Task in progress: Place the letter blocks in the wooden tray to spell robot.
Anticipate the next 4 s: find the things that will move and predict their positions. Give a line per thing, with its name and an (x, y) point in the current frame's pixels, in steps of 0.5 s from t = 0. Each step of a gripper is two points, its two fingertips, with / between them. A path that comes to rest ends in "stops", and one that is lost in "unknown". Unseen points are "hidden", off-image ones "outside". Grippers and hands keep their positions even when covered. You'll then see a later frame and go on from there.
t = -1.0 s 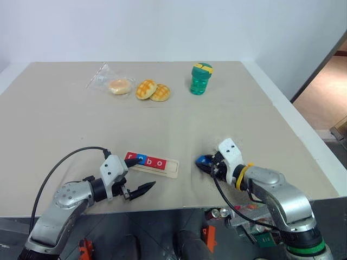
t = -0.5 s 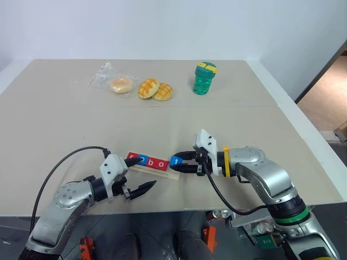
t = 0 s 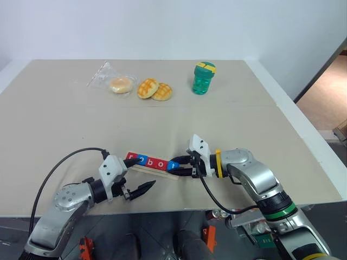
blue letter t block: (172, 166) (171, 168) (176, 162) (176, 161) (177, 162) (176, 161) (175, 159) stops
red letter r block: (132, 157) (132, 157) (133, 165) stops
right gripper: (170, 160)/(167, 171) (169, 161)/(165, 172) (169, 155)/(163, 178) (172, 144)/(165, 163) (181, 162)/(179, 168) (176, 163)/(175, 165) stops

